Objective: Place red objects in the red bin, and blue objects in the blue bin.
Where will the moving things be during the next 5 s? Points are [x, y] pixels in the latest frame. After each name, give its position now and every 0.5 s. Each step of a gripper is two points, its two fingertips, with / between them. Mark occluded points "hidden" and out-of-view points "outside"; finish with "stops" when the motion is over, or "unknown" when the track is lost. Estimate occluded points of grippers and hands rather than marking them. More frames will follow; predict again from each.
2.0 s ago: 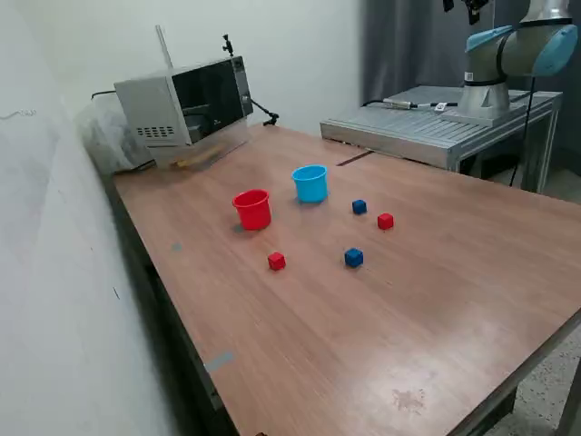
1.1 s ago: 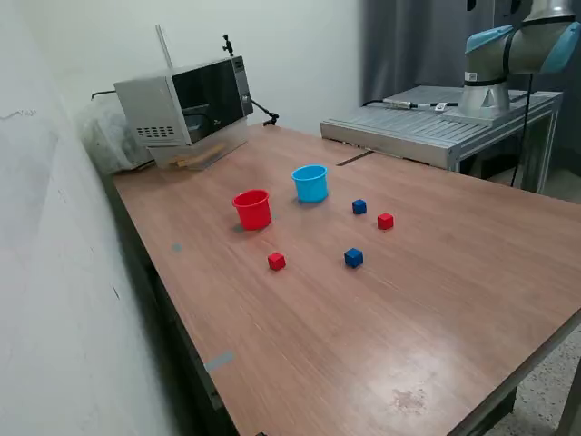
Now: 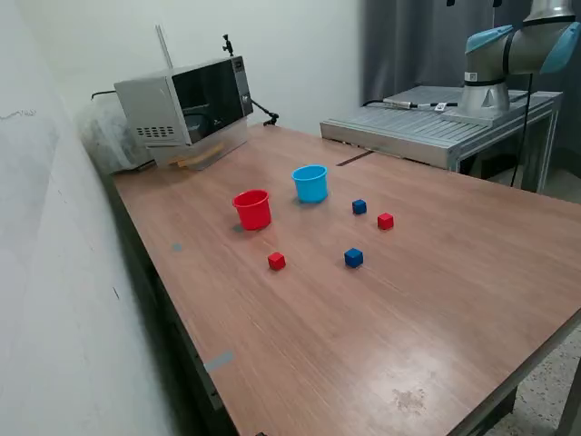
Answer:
gripper: [452, 5]/[495, 5] [447, 5]/[489, 6] [443, 6]/[485, 7] [440, 5]/[481, 6] [441, 7]/[482, 8] [441, 8]/[482, 9] [435, 9]/[475, 10] [414, 26]/[455, 29] [379, 56]/[418, 61] [350, 120]/[389, 132] [325, 171]/[363, 188]

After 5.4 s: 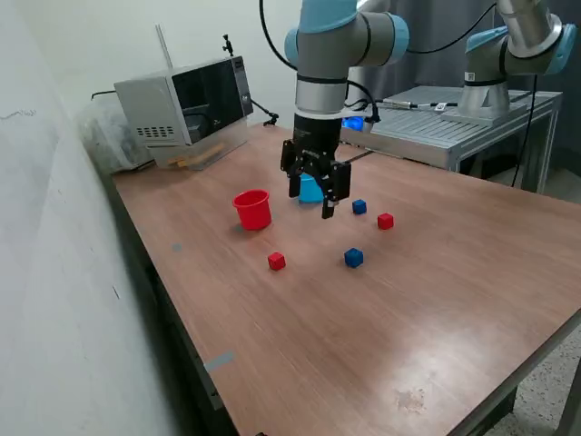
gripper: [297, 196]/[328, 215] [282, 217]/[308, 237] [279, 231]/[304, 252] [273, 237]/[298, 259] [263, 234]/[286, 256] [266, 238]/[288, 258] [270, 242]/[292, 262] [271, 242]/[294, 262] [271, 242]/[294, 263] [282, 257]/[282, 257] [281, 253]/[281, 253]

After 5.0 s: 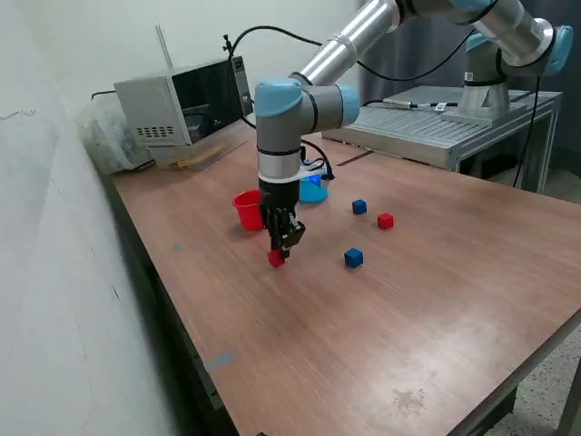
red cube: [276, 258] [275, 218] [257, 185] [244, 182] hidden hidden hidden hidden hidden hidden hidden
gripper: [281, 253]/[281, 253] [280, 213]/[280, 213] [262, 181]/[262, 181] [245, 176]/[245, 176] [242, 180]/[242, 180] [241, 176]/[247, 184] [257, 172]/[272, 188] [318, 164]/[345, 179] [363, 177]/[399, 193] [404, 211]/[449, 229] [384, 222]/[425, 241]

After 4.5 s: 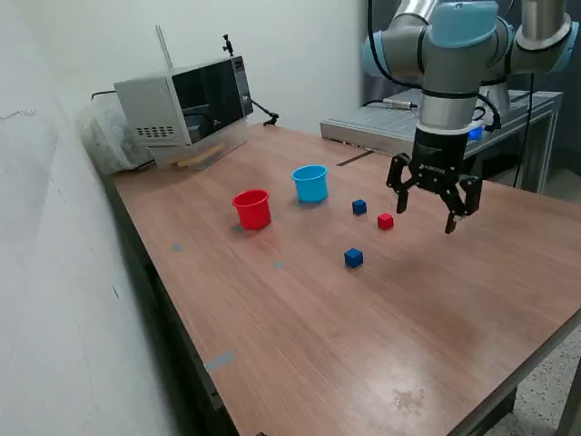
gripper: [404, 211]/[449, 229] [384, 222]/[425, 241] [350, 219]/[383, 237] [352, 221]/[385, 239] [360, 230]/[395, 248] [362, 241]/[399, 259] [345, 240]/[379, 258] [337, 238]/[369, 256] [340, 239]/[372, 257] [343, 240]/[376, 258] [345, 241]/[378, 258]

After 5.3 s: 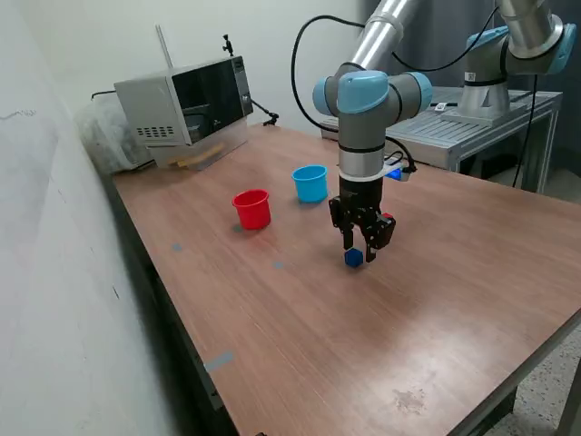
blue cube: [353, 258] [354, 259] [353, 247] [335, 208] [311, 172] [299, 158] [302, 152] [307, 149] hidden hidden hidden
gripper: [360, 255]/[360, 255] [359, 255]/[359, 255] [357, 248]/[357, 248] [344, 201]/[344, 201] [313, 167]/[313, 167] [300, 155]/[300, 155] [305, 148]/[305, 148] [310, 146]/[310, 146] [304, 137]/[318, 148] [318, 143]/[336, 153] [356, 145]/[383, 155]

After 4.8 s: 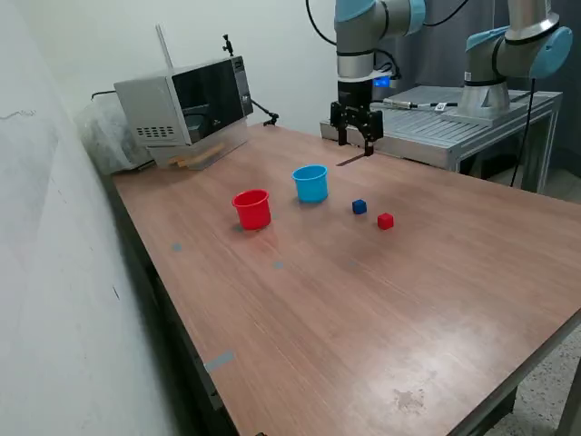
gripper: [342, 145]/[366, 155] [363, 149]/[392, 159] [372, 164]/[404, 174] [377, 182]/[409, 193] [390, 196]/[424, 207] [390, 201]/[422, 214] [376, 198]/[403, 213] [381, 200]/[409, 216] [387, 203]/[416, 218] [385, 203]/[414, 219] [379, 204]/[406, 219]

